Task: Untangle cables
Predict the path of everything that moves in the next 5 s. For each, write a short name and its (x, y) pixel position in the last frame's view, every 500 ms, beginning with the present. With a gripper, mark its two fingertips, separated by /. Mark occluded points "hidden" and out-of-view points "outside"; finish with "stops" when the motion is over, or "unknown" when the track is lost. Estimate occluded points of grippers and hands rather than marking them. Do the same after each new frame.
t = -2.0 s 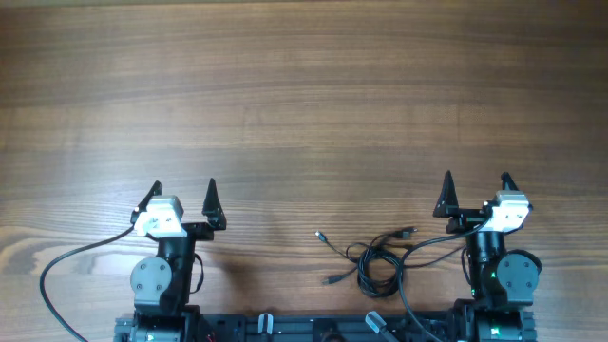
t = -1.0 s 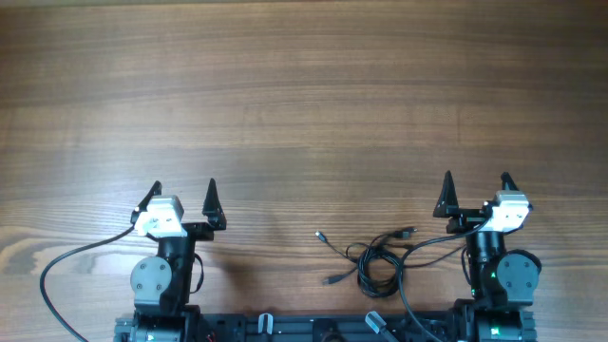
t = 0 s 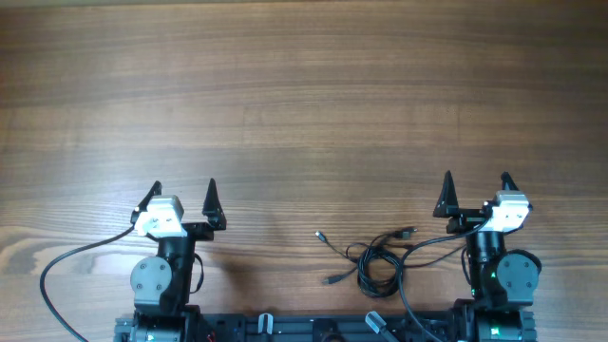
robot's left gripper: (161, 182)/(211, 180) (161, 182)/(211, 180) (161, 182)/(211, 180) (161, 182)/(211, 180) (146, 188)/(200, 184) (163, 169)/(216, 162) (183, 170)/(234, 167) stops
robot's right gripper: (448, 173)/(502, 174) (448, 173)/(502, 174) (448, 173)/(502, 174) (448, 173)/(502, 174) (448, 173)/(502, 174) (448, 173)/(502, 174) (448, 173)/(502, 174) (446, 172)/(497, 173) (439, 175)/(489, 172) (438, 142)/(487, 148) (408, 161)/(446, 178)

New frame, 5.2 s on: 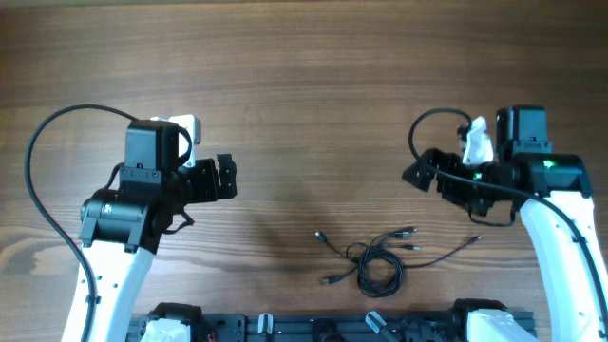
black cable bundle: (379, 263) (379, 263) (379, 263) (373, 244) (354, 187) (339, 137) (342, 120) (343, 113) (342, 114) (346, 112) (356, 103)
robot's left gripper: (184, 172)/(234, 168) (184, 160)/(234, 157) (184, 135)/(235, 132) (185, 129)/(236, 126) (187, 128)/(237, 125) (230, 143)/(272, 147) (289, 141)/(325, 151) (291, 139)/(327, 150) (297, 137)/(333, 143) (316, 133)/(351, 143) (322, 136)/(357, 144)
robot's right gripper: (404, 178)/(442, 196) (372, 231)/(413, 242) (374, 256)/(414, 274) (378, 276)/(399, 289) (369, 241)/(370, 242) (351, 152)/(352, 152) (352, 133)/(352, 133) (353, 133)/(353, 133) (353, 134)/(352, 134) (355, 133)/(355, 132) (361, 128)/(361, 128)

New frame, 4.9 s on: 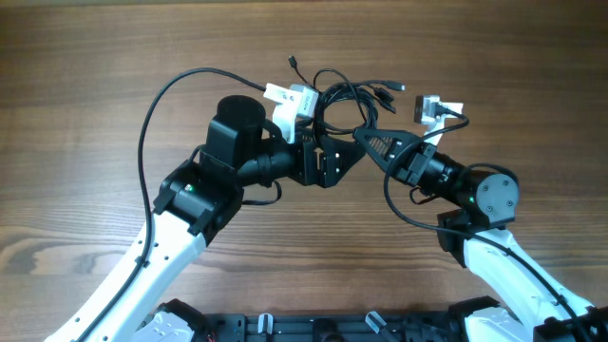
black cable bundle: (348, 108) (375, 89) (380, 85) (382, 85) (383, 85) (384, 85) (384, 85) (384, 84) (384, 85) (384, 89) (383, 93)
robot's left gripper: (328, 137)/(363, 151) (315, 138)/(340, 118) (327, 138)/(351, 118) (339, 139)/(364, 121) (347, 141)/(367, 129) (346, 131)/(362, 121) (358, 129)/(375, 119) (354, 139)/(380, 122) (355, 134)/(377, 120) (358, 132)/(380, 118) (368, 118)/(368, 117)
robot's right gripper: (356, 132)/(356, 132) (383, 112)/(383, 112) (386, 112)/(386, 111) (386, 112)/(386, 112) (386, 112)/(385, 111) (386, 112)/(386, 112) (386, 112)/(386, 111) (389, 109)/(389, 108) (389, 110)/(389, 109) (385, 116)/(385, 115) (384, 117)/(384, 116)

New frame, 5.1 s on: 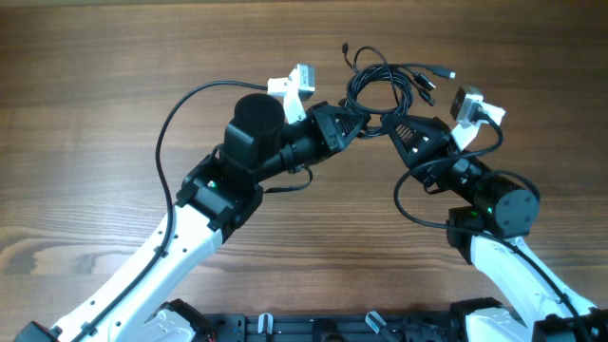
black cable bundle: (383, 94) (342, 95) (354, 103) (379, 112) (404, 122) (406, 119) (408, 116) (400, 113) (390, 111) (379, 109) (375, 113)
robot's left gripper: (367, 116)/(367, 116) (316, 107)/(316, 107) (334, 115)/(334, 115) (349, 107)/(349, 108) (370, 120)/(370, 120) (380, 129)/(380, 130) (372, 124)/(373, 125) (367, 118)/(367, 118) (375, 119)/(375, 120) (343, 101)/(343, 101) (332, 96)/(332, 96)
robot's right gripper: (384, 118)/(383, 115) (365, 125)/(370, 126) (370, 124)/(390, 126) (381, 125)/(393, 135) (387, 120)/(390, 126) (384, 121)/(385, 122) (383, 121)/(384, 121) (382, 119)/(384, 120) (383, 119)/(384, 119) (378, 126)/(379, 126) (388, 144)/(388, 144)

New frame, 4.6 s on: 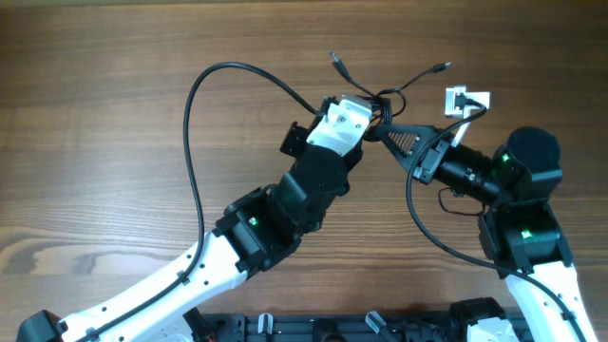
black cable bundle: (377, 108) (375, 114) (372, 120) (360, 116) (340, 99) (354, 109) (364, 120) (374, 140) (385, 164) (394, 174) (405, 186)
robot's left gripper: (336, 99)/(336, 99) (332, 96)/(332, 96) (325, 86)/(325, 86) (317, 81)/(317, 81) (307, 85)/(307, 85) (325, 92)/(326, 92) (334, 95)/(334, 95) (366, 122)/(366, 122) (371, 123)/(371, 123) (382, 138)/(383, 138) (398, 175)/(398, 176)
robot's right gripper: (378, 129)/(379, 129) (391, 146)/(391, 146) (394, 150)/(394, 150) (393, 150)/(394, 150) (378, 133)/(396, 134) (374, 137)/(391, 126) (379, 149)/(398, 134) (409, 129)/(441, 112) (382, 174)/(406, 143) (379, 176)/(401, 140) (400, 135)/(433, 115)

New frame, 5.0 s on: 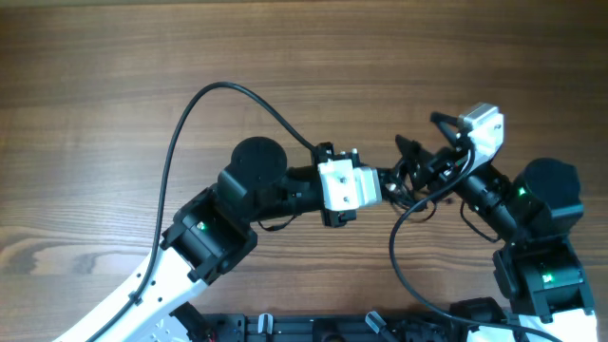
black cable bundle: (405, 186) (390, 175) (372, 152) (353, 130) (352, 120) (363, 115) (373, 109) (351, 105) (365, 135) (379, 153) (395, 152)
robot's left gripper: (398, 175)/(398, 176) (395, 180)/(395, 180) (347, 115)/(347, 115) (322, 107)/(322, 107) (335, 99)/(335, 99) (358, 103)/(358, 103) (350, 89)/(350, 89) (327, 88)/(328, 88) (346, 113)/(346, 114) (368, 131)/(368, 131) (323, 114)/(353, 128)
robot's right gripper: (400, 135)/(433, 115) (421, 134)/(474, 128) (407, 147)/(451, 147) (439, 127)/(476, 150) (410, 135)/(448, 141) (389, 143)/(425, 145) (400, 155)/(442, 165) (389, 158)/(429, 158) (380, 158)/(418, 131) (393, 148)/(397, 144) (413, 149)/(414, 148)

